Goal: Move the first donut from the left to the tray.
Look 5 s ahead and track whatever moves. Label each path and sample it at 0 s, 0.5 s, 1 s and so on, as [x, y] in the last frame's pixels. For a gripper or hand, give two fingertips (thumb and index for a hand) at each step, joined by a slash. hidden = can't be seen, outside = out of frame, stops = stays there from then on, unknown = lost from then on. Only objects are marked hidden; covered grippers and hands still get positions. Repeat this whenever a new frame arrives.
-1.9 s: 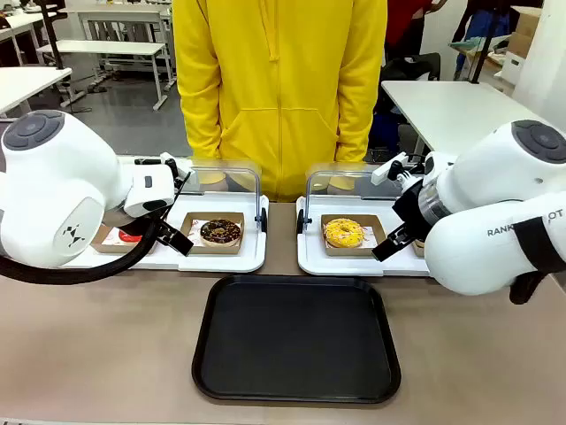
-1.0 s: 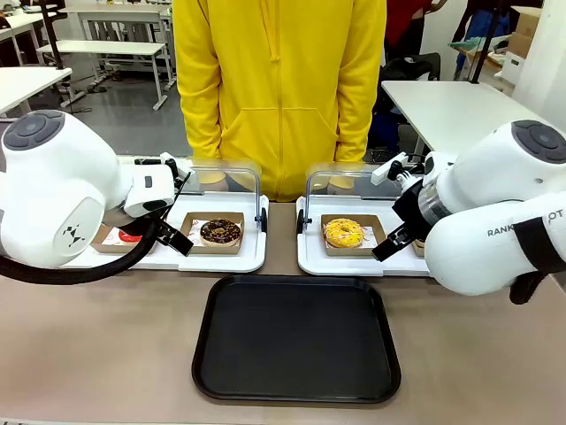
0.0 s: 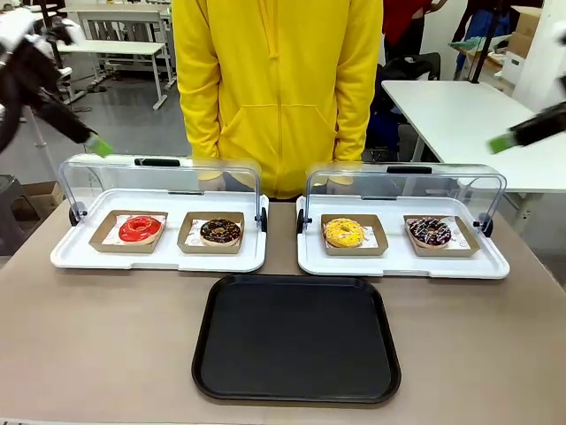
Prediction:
human hand on the left: [224, 195]/[216, 204] [222, 195]/[214, 204] [221, 195]/[213, 204] [221, 195]/[213, 204] [222, 195]/[214, 204] [223, 195]/[215, 204] [224, 195]/[216, 204] [222, 194]/[214, 203] [146, 120]/[143, 139] [112, 139]/[107, 162] [114, 139]/[109, 162]
human hand on the right: [329, 197]/[336, 206] [328, 197]/[335, 206] [327, 197]/[334, 206] [327, 197]/[334, 206] [328, 197]/[335, 206] [328, 197]/[335, 206] [329, 197]/[336, 206] [328, 197]/[335, 206] [326, 197]/[333, 206] [321, 197]/[328, 206] [313, 197]/[319, 206]
robot's left gripper: [104, 155]/[93, 139] [34, 152]/[39, 132] [23, 144]/[29, 121] stops
robot's right gripper: [519, 135]/[499, 146] outside outside outside stops

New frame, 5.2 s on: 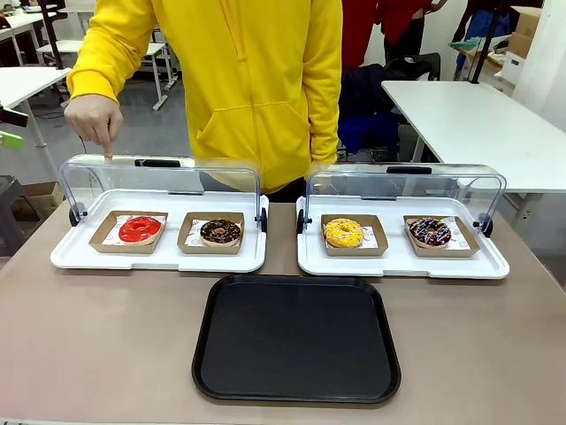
human hand on the right: [310, 197]/[316, 205] [321, 197]/[328, 206] [324, 197]/[331, 206] stops
robot's left gripper: [21, 145]/[27, 122] [21, 147]/[28, 122] [26, 164]/[45, 132] [68, 207]/[86, 174] [95, 241]/[109, 206] [101, 245]/[115, 210] [98, 244]/[110, 211] [100, 247]/[113, 216] [98, 253]/[111, 222] [102, 258]/[116, 230] [104, 254]/[112, 237]

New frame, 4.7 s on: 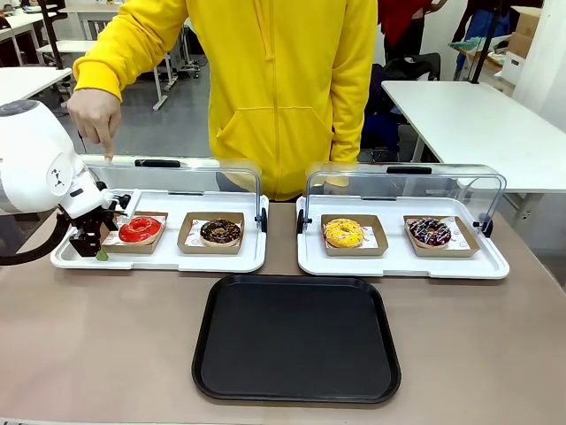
red donut in cardboard box: [130, 231] [131, 230] [131, 229] [131, 224] [128, 202] [143, 196] [179, 224] [199, 232] [224, 250] [280, 297] [294, 315]
human hand on the left: [114, 135]/[110, 161] [126, 133]/[120, 153] [137, 130]/[131, 145] [161, 141]/[154, 151] [218, 192]/[210, 201] [218, 192]/[211, 201] [219, 192]/[212, 201] [220, 193]/[213, 202] [222, 193]/[215, 202] stops
robot's left gripper: [102, 258]/[115, 231] [104, 251]/[110, 240] [106, 249]/[106, 249] [105, 247]/[105, 247] [100, 220]/[100, 220] [115, 217]/[115, 217] [154, 252]/[154, 252] [176, 263]/[176, 263] [183, 269]/[183, 269] [260, 334]/[260, 334] [268, 351]/[268, 351]

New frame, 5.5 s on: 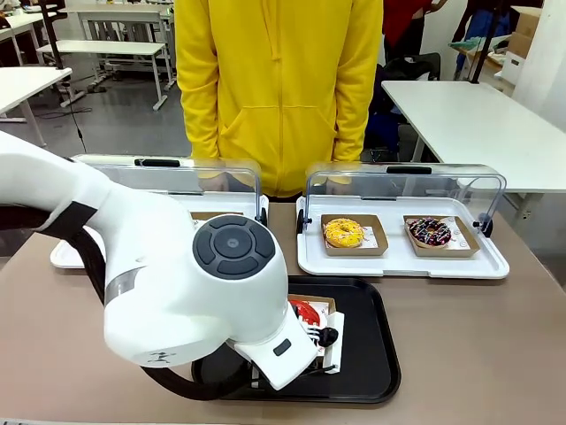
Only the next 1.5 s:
robot's left gripper: [267, 361]/[267, 361] [271, 367]/[271, 367] [270, 370]/[272, 353] [272, 362]/[274, 318]

